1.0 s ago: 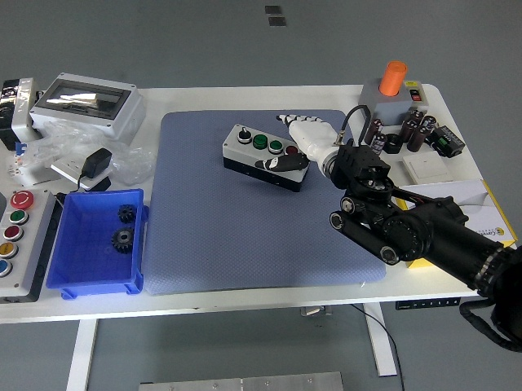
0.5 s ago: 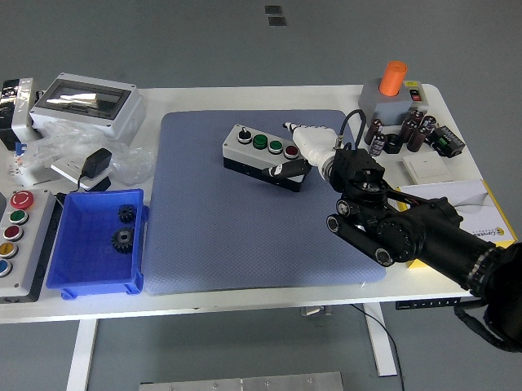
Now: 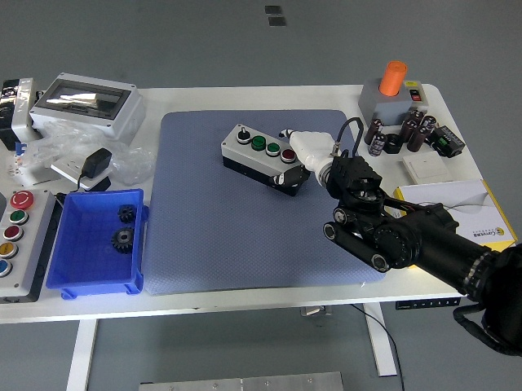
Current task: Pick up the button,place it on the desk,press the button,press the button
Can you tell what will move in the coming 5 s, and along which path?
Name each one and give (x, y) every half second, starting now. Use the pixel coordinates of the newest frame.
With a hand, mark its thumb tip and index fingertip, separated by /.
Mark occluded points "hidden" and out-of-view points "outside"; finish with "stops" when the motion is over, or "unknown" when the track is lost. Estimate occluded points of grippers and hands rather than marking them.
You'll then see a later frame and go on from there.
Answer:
grey push-button control box: (263, 160) (263, 156) (249, 153) (239, 180) (243, 200) (247, 206) stops
white five-fingered robot hand: (270, 180)/(279, 135) (269, 175)/(281, 134) (259, 175)/(266, 130) (255, 202)/(251, 154) (260, 220)/(252, 173) (264, 225)/(256, 179) (265, 227)/(255, 183) (265, 220)/(250, 165) (267, 211)/(257, 145) (281, 213)/(260, 153) (288, 202)/(260, 177)

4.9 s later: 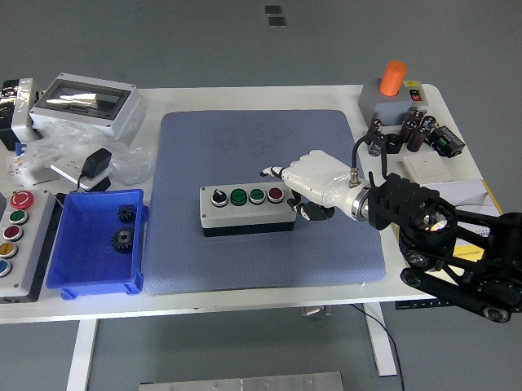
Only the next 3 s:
white five-fingered robot hand: (288, 201)/(260, 173) (287, 207)/(262, 189) (285, 210)/(260, 191) (291, 216)/(263, 195) (280, 191)/(252, 162) (261, 191)/(242, 143) (244, 214)/(238, 143)

